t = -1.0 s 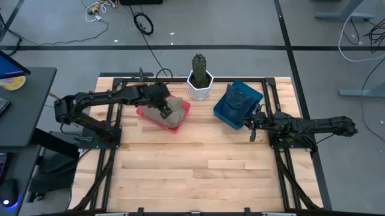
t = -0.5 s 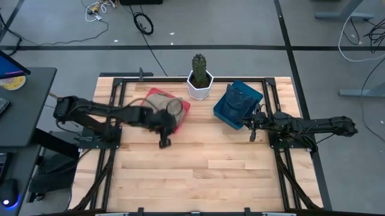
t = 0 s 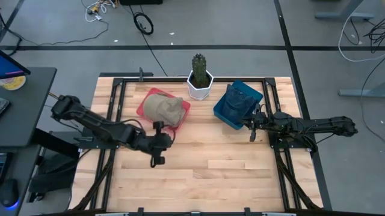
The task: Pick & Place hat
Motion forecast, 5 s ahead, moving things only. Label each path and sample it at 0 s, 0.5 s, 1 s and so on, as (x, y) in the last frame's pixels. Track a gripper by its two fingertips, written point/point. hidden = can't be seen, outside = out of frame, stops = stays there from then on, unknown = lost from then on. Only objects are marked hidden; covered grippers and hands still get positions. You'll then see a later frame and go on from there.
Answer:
robot's left gripper: (173, 141)/(173, 142) (165, 142)/(164, 143) (148, 132)/(147, 133) (140, 138)/(139, 139) (148, 134)/(148, 135) stops

